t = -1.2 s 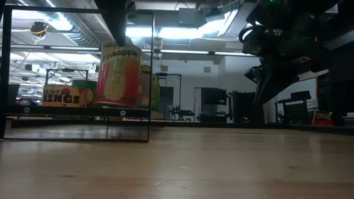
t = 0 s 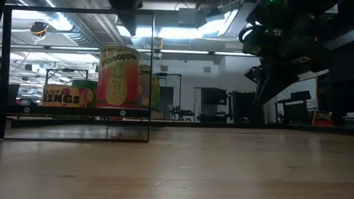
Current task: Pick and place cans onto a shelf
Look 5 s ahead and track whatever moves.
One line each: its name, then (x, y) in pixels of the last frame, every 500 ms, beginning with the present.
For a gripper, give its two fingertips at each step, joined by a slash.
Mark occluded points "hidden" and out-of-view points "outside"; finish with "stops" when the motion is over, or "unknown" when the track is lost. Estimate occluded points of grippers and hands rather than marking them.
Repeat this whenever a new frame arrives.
robot's left gripper: (131, 38)/(130, 35) outside outside outside outside (80, 1)/outside (80, 17)/(78, 15) (81, 14)/(78, 12) (88, 30)/(86, 28) (92, 34)/(90, 33) (94, 48)/(92, 47)
robot's right gripper: (259, 104)/(257, 105) (259, 104)/(257, 105) (247, 89)/(245, 90) (227, 29)/(225, 32) outside outside outside outside (309, 13)/(305, 17) (300, 30)/(297, 32) (297, 35)/(294, 38)

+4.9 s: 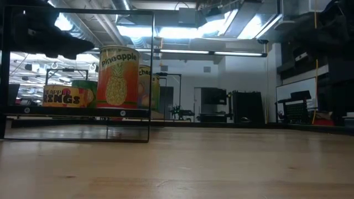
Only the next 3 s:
robot's left gripper: (92, 44)/(90, 43) (92, 50)/(90, 49) stops
robot's right gripper: (297, 35)/(294, 38) (295, 38)/(292, 40) (290, 42)/(288, 43) (283, 46)/(281, 47) stops

